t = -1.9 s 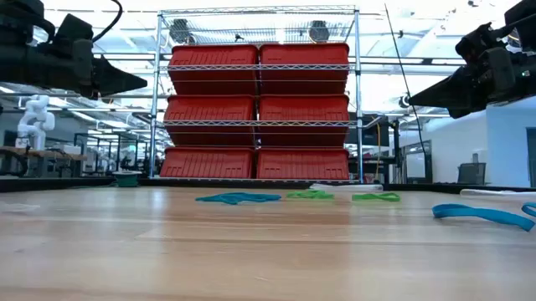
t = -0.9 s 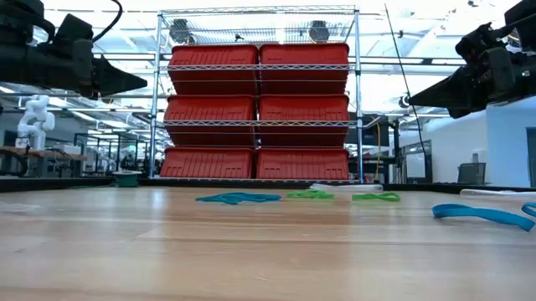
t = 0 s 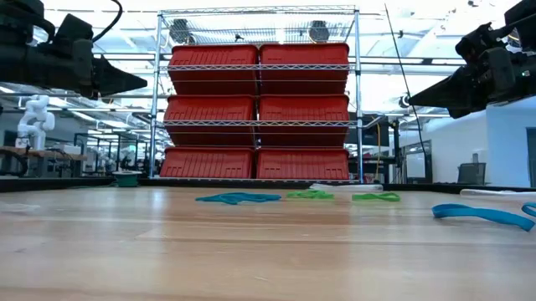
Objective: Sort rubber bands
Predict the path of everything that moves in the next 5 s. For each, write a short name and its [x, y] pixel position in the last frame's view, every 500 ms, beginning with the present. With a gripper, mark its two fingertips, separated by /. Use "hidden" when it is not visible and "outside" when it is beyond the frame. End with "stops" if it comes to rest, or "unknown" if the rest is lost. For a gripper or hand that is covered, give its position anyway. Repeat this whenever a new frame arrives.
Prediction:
clear plastic zip bag: [8, 208] [8, 208] [8, 208] [8, 208] [8, 208] [8, 208] [8, 208] [41, 192] [137, 188] [169, 185] [172, 185]
robot's left gripper: [148, 87]/[148, 87] [148, 87]/[148, 87] [148, 86]/[148, 86] [147, 58]/[147, 58] [178, 105]/[178, 104] [158, 127]/[158, 127] outside [49, 221]/[49, 221] [171, 193]/[171, 193] [195, 162]/[195, 162] [135, 160]/[135, 160]
robot's right gripper: [408, 102]/[408, 102] [408, 102]/[408, 102] [408, 102]/[408, 102] [408, 102]/[408, 102] [404, 86]/[404, 86] [405, 89]/[405, 89] [405, 90]/[405, 90] [405, 90]/[405, 90] [405, 92]/[405, 92] [405, 95]/[405, 95] [407, 103]/[407, 106]

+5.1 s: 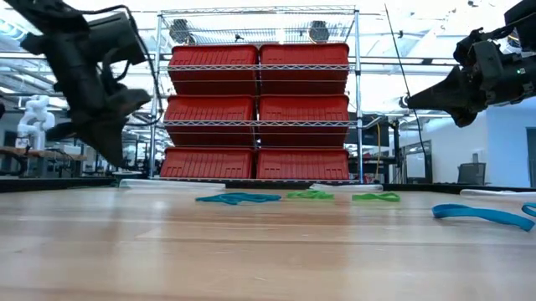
clear plastic zip bag: [172, 185] [177, 185] [182, 186] [183, 186] [183, 186] [183, 186] [185, 186] [188, 186] [196, 186] [203, 186] [206, 186]
robot's left gripper: [120, 166]/[120, 166] [120, 195]/[131, 188] [134, 187]/[147, 177] [132, 192]/[145, 182] [139, 184]/[149, 177] [135, 191]/[143, 184] [132, 192]/[148, 180] [133, 193]/[149, 182] [141, 203]/[156, 191] [142, 204]/[155, 194] [146, 200]/[146, 200]

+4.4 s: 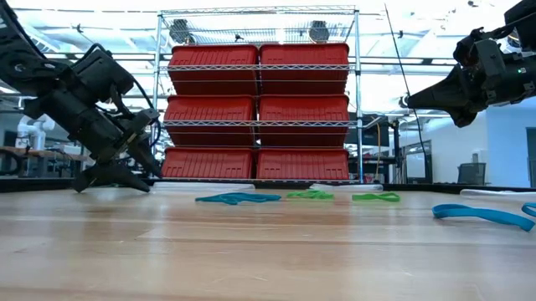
clear plastic zip bag: [202, 186] [205, 186] [209, 186] [211, 186] [214, 187] [220, 187] [228, 187] [235, 187] [243, 187] stops
robot's left gripper: [141, 204]/[156, 193] [143, 202]/[144, 202] [153, 192]/[156, 188] [143, 205]/[159, 192] [150, 202]/[161, 193] [180, 198]/[182, 197] [198, 181]/[198, 181] [188, 191]/[197, 184] [212, 209]/[223, 202] [222, 195]/[222, 195] [231, 131]/[231, 131]
robot's right gripper: [407, 101]/[407, 105] [407, 102]/[407, 105] [407, 101]/[407, 105] [407, 101]/[407, 105] [407, 102]/[407, 105] [408, 102]/[407, 105] [407, 102]/[407, 105] [407, 101]/[407, 104] [407, 101]/[407, 104] [408, 101]/[407, 103] [403, 80]/[402, 84]

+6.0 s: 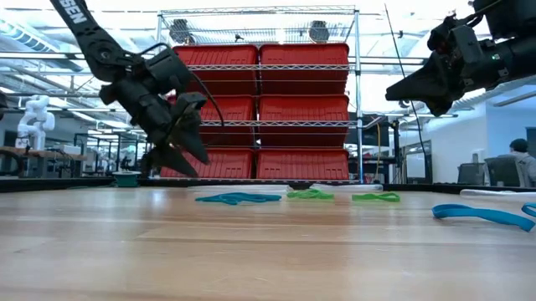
clear plastic zip bag: [240, 188] [242, 188] [247, 189] [257, 175] [250, 140] [231, 94] [216, 68] [212, 73] [218, 91] [233, 113] [250, 112]
robot's left gripper: [196, 177]/[207, 163] [195, 193]/[207, 179] [202, 197]/[213, 185] [222, 168]/[222, 167] [229, 105]/[229, 105] [210, 64]/[210, 64] [188, 17]/[188, 17] [188, 17]/[188, 17] [191, 27]/[191, 27] [196, 76]/[196, 76] [225, 68]/[223, 62]
robot's right gripper: [386, 91]/[385, 96] [385, 91]/[385, 96] [386, 91]/[385, 96] [383, 87]/[383, 92] [347, 61]/[344, 71] [298, 40]/[288, 60] [248, 43]/[238, 68] [212, 41]/[202, 67] [207, 34]/[206, 35] [230, 64]/[230, 64] [256, 70]/[256, 70]

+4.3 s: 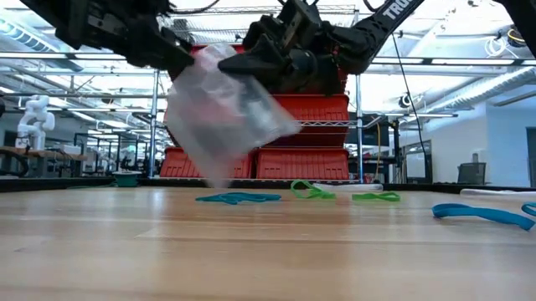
clear plastic zip bag: [226, 113] [243, 112] [260, 111] [270, 116] [272, 124] [272, 128] [273, 129] [268, 129] [259, 123] [251, 118] [251, 111]
robot's left gripper: [191, 64]/[191, 64] [220, 74]/[220, 72] [236, 75]/[237, 61] [255, 83]/[256, 72] [256, 75]/[256, 75] [253, 84]/[253, 84] [255, 82]/[255, 82] [254, 83]/[254, 83] [249, 74]/[249, 74] [241, 66]/[241, 66] [236, 72]/[236, 72]
robot's right gripper: [219, 63]/[219, 64] [246, 64]/[246, 64] [255, 77]/[255, 77] [259, 83]/[259, 83] [261, 86]/[261, 86] [273, 55]/[272, 63] [253, 68]/[253, 73] [258, 79]/[258, 80] [273, 98]/[273, 98] [294, 117]/[294, 118] [308, 107]/[307, 110]

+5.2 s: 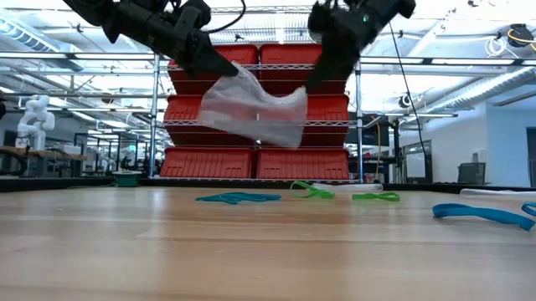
clear plastic zip bag: [253, 109] [247, 118] [247, 124] [242, 123] [242, 123] [243, 125] [245, 126] [240, 129] [237, 130] [240, 128] [249, 131]
robot's left gripper: [236, 73]/[236, 73] [234, 77]/[234, 77] [234, 79]/[234, 79] [235, 78]/[235, 78] [234, 80]/[234, 80] [234, 80]/[234, 80] [233, 81]/[233, 81] [235, 85]/[235, 85] [235, 85]/[235, 85] [235, 85]/[235, 85] [238, 92]/[238, 92]
robot's right gripper: [305, 82]/[305, 87] [305, 55]/[305, 59] [269, 64]/[269, 66] [258, 82]/[258, 82] [256, 79]/[256, 79] [255, 87]/[255, 87] [260, 77]/[260, 77] [257, 86]/[257, 86] [250, 87]/[250, 87] [248, 116]/[248, 116] [241, 104]/[241, 104]

